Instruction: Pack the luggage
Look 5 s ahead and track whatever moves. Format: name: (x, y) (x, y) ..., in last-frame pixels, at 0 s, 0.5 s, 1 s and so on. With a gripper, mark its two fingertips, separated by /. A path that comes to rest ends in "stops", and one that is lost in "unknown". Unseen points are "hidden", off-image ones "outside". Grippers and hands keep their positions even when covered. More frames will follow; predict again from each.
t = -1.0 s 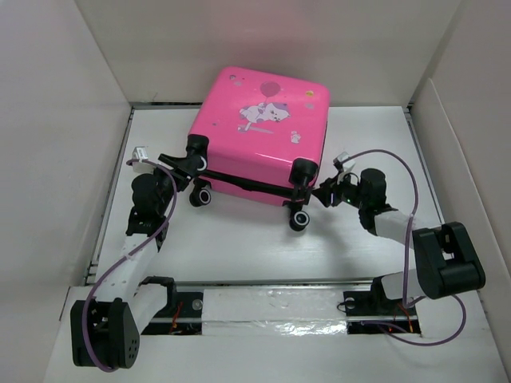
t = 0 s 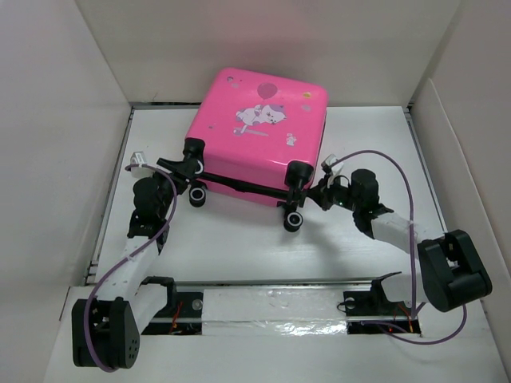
pink wheeled suitcase: (257, 141) (260, 144) (263, 144) (286, 143) (296, 148) (297, 146) (296, 142) (292, 143) stops
robot's left gripper: (189, 168)/(195, 160) (185, 168)/(191, 160) (191, 168)/(196, 161) (277, 200)/(285, 197) (285, 207)/(294, 205) (281, 199)/(288, 194) (278, 183)/(284, 177) (250, 188)/(260, 182) (237, 188)/(249, 185) (245, 192)/(255, 189) (243, 189)/(253, 185)
robot's right gripper: (304, 192)/(304, 192) (286, 207)/(286, 207) (276, 206)/(276, 206) (282, 204)/(282, 204) (283, 217)/(283, 217) (262, 214)/(262, 214) (241, 203)/(245, 202) (258, 235)/(272, 221) (263, 210)/(284, 197) (245, 200)/(263, 185) (230, 198)/(246, 182)

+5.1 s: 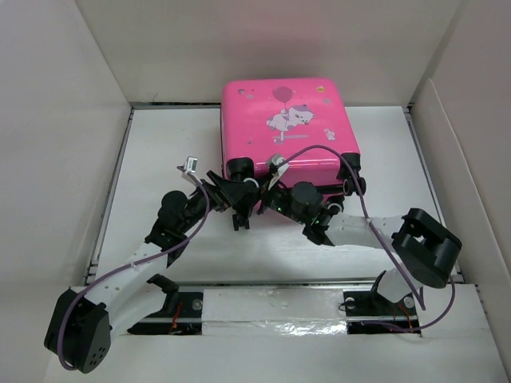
pink wheeled suitcase: (289, 144) (289, 144) (290, 144) (291, 144) (292, 143) (292, 142) (293, 142) (294, 146) (292, 153) (283, 157) (273, 161)
robot's left gripper: (243, 189)/(253, 184) (229, 190)/(236, 187) (232, 208)/(239, 208) (237, 197)/(243, 197) (239, 194)/(243, 194) (242, 193)/(244, 193) (243, 190)/(245, 190) (227, 190)/(229, 189) (223, 184)/(225, 184) (182, 170)/(202, 157) (174, 173)/(197, 163)
robot's right gripper: (228, 196)/(244, 181) (232, 189)/(242, 181) (234, 190)/(245, 182) (234, 191)/(244, 183) (234, 191)/(244, 182) (234, 190)/(244, 182) (235, 188)/(245, 180) (246, 196)/(256, 187) (251, 211)/(260, 199) (224, 215)/(232, 203) (219, 214)/(235, 185)

